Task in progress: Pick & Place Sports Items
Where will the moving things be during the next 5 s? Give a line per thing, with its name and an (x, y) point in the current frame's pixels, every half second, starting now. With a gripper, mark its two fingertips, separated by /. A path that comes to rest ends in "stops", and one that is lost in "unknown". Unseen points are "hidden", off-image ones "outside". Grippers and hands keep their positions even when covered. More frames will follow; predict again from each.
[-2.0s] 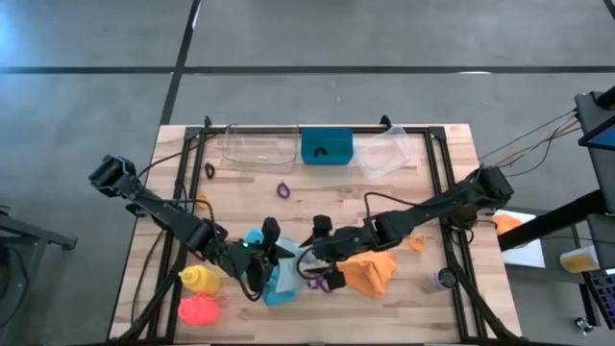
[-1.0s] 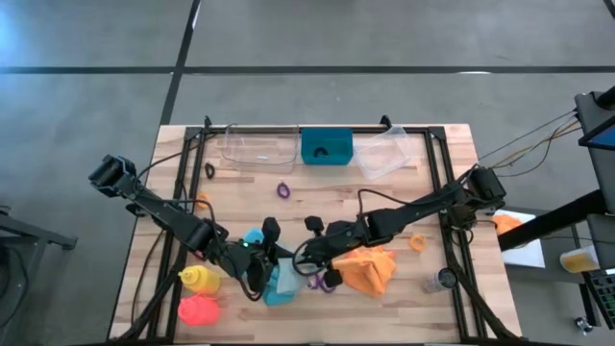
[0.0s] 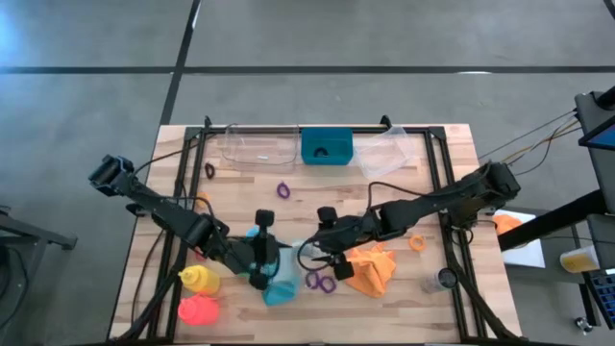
pale blue cloth: (288, 261) (273, 241) (268, 237) (269, 228) (269, 229) (279, 227) (283, 228) (284, 228) (285, 230) (288, 231) (291, 232)
robot's left gripper: (292, 246)/(292, 247) (272, 220)/(272, 221) (268, 216)/(268, 216) (269, 217)/(269, 217) (272, 220)/(272, 220) (282, 220)/(282, 220) (290, 220)/(290, 220) (292, 220)/(292, 220) (292, 218)/(292, 219) (292, 207)/(297, 221) (293, 204)/(298, 218)
robot's right gripper: (312, 260)/(308, 244) (318, 264)/(313, 242) (316, 263)/(310, 241) (299, 238)/(301, 214) (300, 242)/(299, 218) (299, 240)/(299, 217) (294, 232)/(297, 210) (295, 232)/(295, 223) (295, 230)/(295, 229) stops

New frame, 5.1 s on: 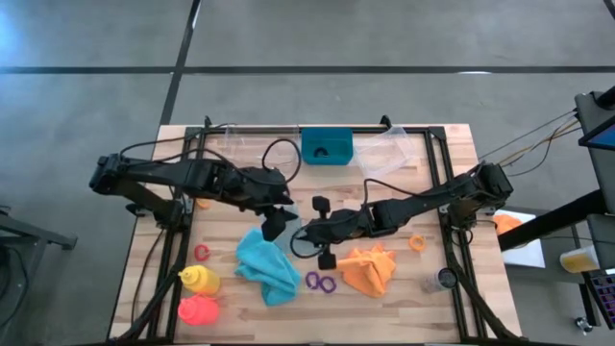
robot's left gripper: (293, 203)/(297, 216) (282, 204)/(284, 216) (288, 212)/(290, 224) (287, 220)/(288, 232) (286, 220)/(287, 231) (288, 221)/(289, 233) (295, 225)/(295, 236) (298, 224)/(299, 235) (303, 226)/(303, 237) (302, 230)/(302, 232) (300, 230)/(300, 232)
robot's right gripper: (296, 238)/(296, 237) (295, 233)/(295, 233) (297, 225)/(297, 225) (298, 224)/(298, 223) (298, 224)/(298, 223) (298, 224)/(298, 223) (298, 223)/(298, 223) (298, 222)/(298, 221) (298, 222)/(298, 221) (298, 224)/(298, 224) (300, 234)/(300, 220)

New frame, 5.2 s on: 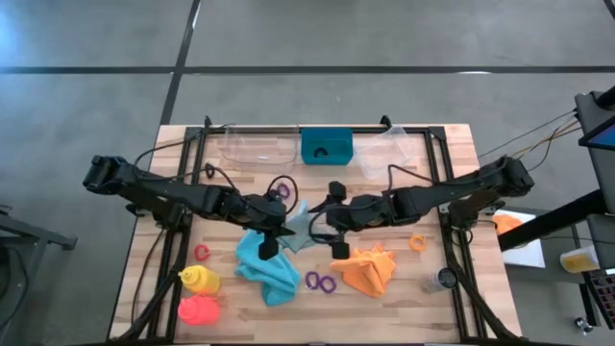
pale blue cloth: (302, 229) (280, 171) (270, 135) (267, 136) (266, 139) (268, 144) (268, 148) (269, 150) stops
robot's left gripper: (294, 230)/(294, 232) (275, 171)/(276, 172) (267, 136)/(269, 136) (265, 135)/(266, 134) (261, 140)/(262, 140) (266, 147)/(267, 147) (265, 149)/(268, 148) (261, 150)/(266, 150) (257, 148)/(270, 146) (255, 144)/(266, 144) (261, 150)/(271, 148)
robot's right gripper: (309, 234)/(309, 212) (335, 241)/(335, 218) stops

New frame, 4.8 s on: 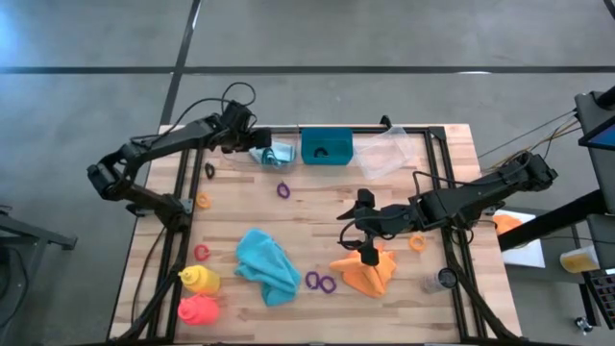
pale blue cloth: (273, 152) (274, 153) (277, 154) (279, 149) (281, 144) (281, 148) (281, 144) (281, 139) (280, 136) stops
robot's left gripper: (257, 146)/(267, 144) (265, 150)/(275, 148) (267, 155)/(276, 154) (276, 149)/(276, 149) (279, 140)/(279, 140) (278, 143)/(278, 143) (277, 138)/(277, 138) (277, 132)/(277, 132) (278, 130)/(278, 130) (275, 130)/(276, 131) (271, 128)/(271, 128)
robot's right gripper: (337, 243)/(337, 220) (337, 243)/(337, 220) (337, 243)/(337, 220) (337, 243)/(337, 220) (337, 243)/(337, 220) (337, 243)/(337, 220) (337, 243)/(337, 220) (337, 243)/(337, 220) (337, 243)/(337, 220) (337, 242)/(336, 219) (331, 222)/(330, 199)

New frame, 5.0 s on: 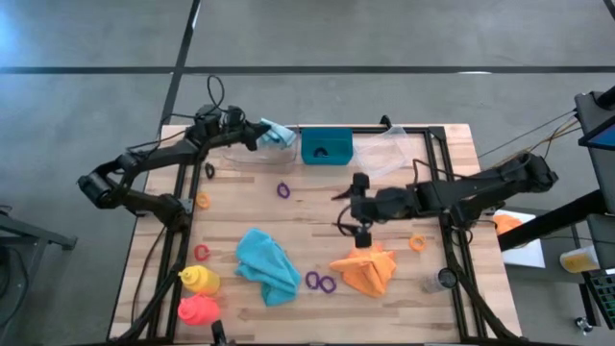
robot's left gripper: (271, 128)/(271, 128) (279, 123)/(279, 123) (278, 125)/(278, 125) (273, 132)/(273, 132) (273, 132)/(273, 132) (273, 137)/(273, 137) (273, 138)/(273, 138) (273, 138)/(273, 139) (273, 139)/(273, 140) (272, 135)/(272, 143) (262, 134)/(261, 148)
robot's right gripper: (331, 222)/(330, 199) (328, 199)/(326, 177) (319, 195)/(318, 174) (305, 166)/(310, 146) (290, 159)/(296, 140) (284, 148)/(290, 130) (284, 143)/(284, 141) stops

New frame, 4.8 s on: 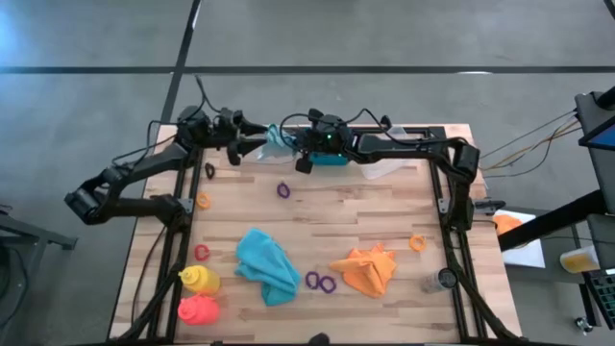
pale blue cloth: (277, 143) (278, 149) (277, 150) (276, 152) (274, 153) (272, 155) (272, 160) (280, 167) (279, 167) (279, 166) (280, 161)
robot's left gripper: (267, 130)/(266, 142) (258, 140)/(259, 155) (262, 144)/(263, 160) (269, 145)/(269, 160) (269, 147)/(269, 148) (267, 143)/(267, 144) (270, 148)/(270, 148) (276, 156)/(276, 157) (276, 155)/(276, 156) (276, 154)/(276, 155) (270, 141)/(272, 148)
robot's right gripper: (287, 138)/(287, 138) (283, 143)/(284, 143) (282, 147)/(282, 146) (282, 147)/(282, 147) (282, 147)/(282, 147) (285, 160)/(285, 145) (289, 153)/(292, 133) (285, 165)/(284, 148) (285, 165)/(284, 150) (285, 157)/(285, 156) (286, 153)/(286, 153)

